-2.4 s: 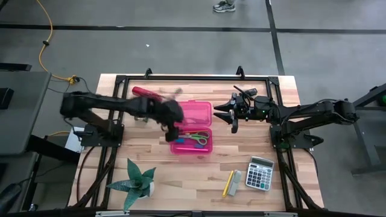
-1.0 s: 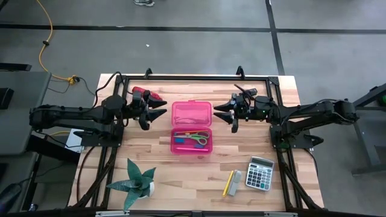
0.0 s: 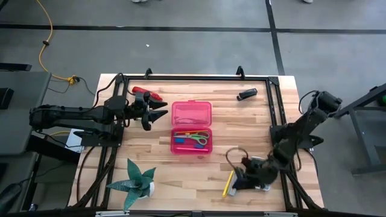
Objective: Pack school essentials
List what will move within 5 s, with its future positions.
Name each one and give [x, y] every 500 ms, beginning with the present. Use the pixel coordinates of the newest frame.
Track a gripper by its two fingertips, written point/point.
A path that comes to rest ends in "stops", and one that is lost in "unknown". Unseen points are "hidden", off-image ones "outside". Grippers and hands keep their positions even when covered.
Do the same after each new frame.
gray stapler: [235, 183] [235, 183] hidden hidden hidden hidden hidden [228, 139] [215, 133] [208, 121] [202, 127]
robot's left gripper: [168, 104]/[168, 111] [168, 105]/[168, 112] [168, 104]/[168, 111] [168, 104]/[168, 111] [168, 104]/[168, 111] [168, 104]/[168, 111] [168, 104]/[168, 111] [168, 105]/[168, 111] [168, 112]/[167, 117] [168, 113]/[166, 121] [168, 113]/[166, 121]
robot's right gripper: [232, 188]/[236, 189] [239, 180]/[244, 180] [233, 184]/[239, 182] [231, 185]/[242, 185] [230, 183]/[240, 184] [233, 183]/[237, 183] [242, 167]/[246, 167] [236, 140]/[238, 138] [217, 132]/[217, 131] [208, 122]/[208, 120] [206, 123]/[206, 121]

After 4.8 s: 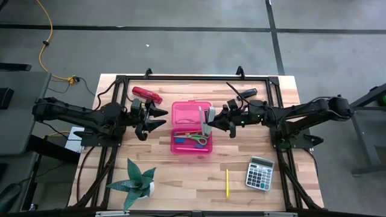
gray stapler: [207, 121] [194, 135] [186, 144] [185, 146] [184, 147] [186, 147] [186, 147] [186, 147] [186, 147] [185, 143] [185, 142]
robot's right gripper: [208, 123]/[207, 121] [199, 135]/[200, 134] [188, 142]/[188, 140] [187, 146]/[186, 145] [188, 147]/[187, 144] [187, 146]/[186, 140] [188, 129]/[188, 123] [187, 153]/[187, 153] [185, 149]/[185, 149] [184, 138]/[184, 138] [194, 134]/[194, 134]

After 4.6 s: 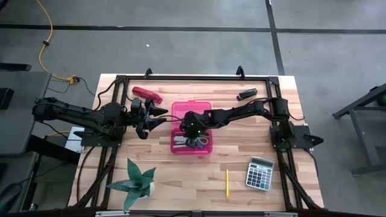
robot's left gripper: [168, 112]/[167, 119] [168, 112]/[167, 119] [168, 112]/[167, 119] [168, 112]/[167, 119] [168, 112]/[167, 119] [168, 111]/[168, 118] [169, 103]/[170, 111] [169, 103]/[170, 110] [136, 109]/[143, 111] [135, 106]/[143, 108] [136, 107]/[143, 108]
robot's right gripper: [184, 137]/[184, 137] [200, 137]/[200, 137] [197, 144]/[197, 144] [195, 146]/[195, 146] [193, 144]/[193, 144] [213, 116]/[213, 116] [219, 104]/[219, 104] [219, 105]/[219, 105] [218, 107]/[218, 107] [218, 108]/[218, 108] [218, 110]/[218, 110]

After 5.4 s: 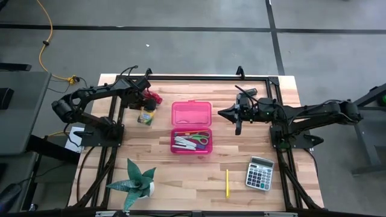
yellow and green crayon box: [147, 116] [152, 118] [153, 117] [153, 117] [153, 117] [153, 117] [151, 118] [151, 118] [157, 114] [163, 111] [170, 115]
robot's left gripper: [141, 110]/[148, 110] [146, 113]/[147, 113] [148, 108]/[148, 108] [154, 105]/[154, 105] [159, 102]/[160, 103] [160, 105]/[157, 112] [158, 109]/[154, 115] [156, 113]/[156, 113] [157, 105]/[157, 105] [158, 91]/[158, 91] [166, 112]/[166, 112]

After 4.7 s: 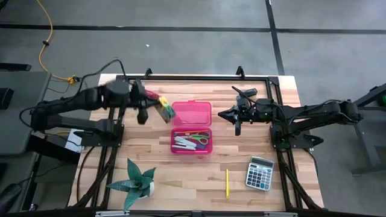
yellow and green crayon box: [165, 109] [174, 118] [185, 129] [202, 140] [203, 140] [201, 140] [201, 140] [201, 139] [201, 139] [201, 139] [198, 143]
robot's left gripper: [159, 100]/[159, 100] [167, 113]/[167, 113] [181, 120]/[181, 120] [203, 134]/[203, 134] [201, 132]/[201, 132] [200, 133]/[200, 133] [201, 133]/[199, 138] [198, 116]/[198, 122] [173, 115]/[173, 116] [169, 114]/[169, 114] [169, 116]/[169, 116]
robot's right gripper: [218, 114]/[218, 114] [218, 117]/[218, 117] [218, 115]/[218, 115] [218, 116]/[218, 116] [218, 116]/[218, 116] [218, 116]/[218, 116] [218, 116]/[218, 116] [217, 119]/[217, 119] [211, 131]/[211, 131] [208, 132]/[208, 132] [205, 141]/[205, 141]

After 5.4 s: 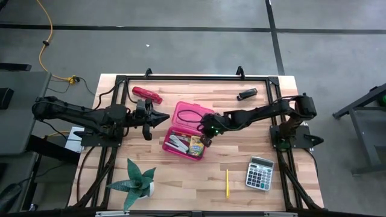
gray stapler: [177, 144] [177, 144] [177, 144] [177, 144] [174, 141] [172, 138] stops
yellow and green crayon box: [196, 146] [196, 146] [196, 146] [196, 146] [193, 140] [190, 135] stops
pink pencil case: [189, 131] [189, 131] [189, 131] [188, 130] [183, 127] [178, 123] stops
green-handled scissors: [188, 141] [188, 141] [188, 141] [188, 141] [184, 137] [181, 133] stops
robot's left gripper: [170, 116]/[170, 116] [170, 116]/[170, 116] [170, 115]/[170, 115] [170, 115]/[170, 115] [170, 115]/[170, 115] [168, 114]/[168, 114] [155, 112]/[155, 112] stops
robot's right gripper: [202, 133]/[202, 133] [204, 141]/[204, 141] [207, 158]/[207, 158] [204, 163]/[204, 163] [200, 149]/[200, 149] [208, 132]/[208, 132] [215, 119]/[215, 119] [216, 118]/[216, 118] [216, 116]/[216, 116] [235, 175]/[236, 173] [228, 184]/[234, 180]

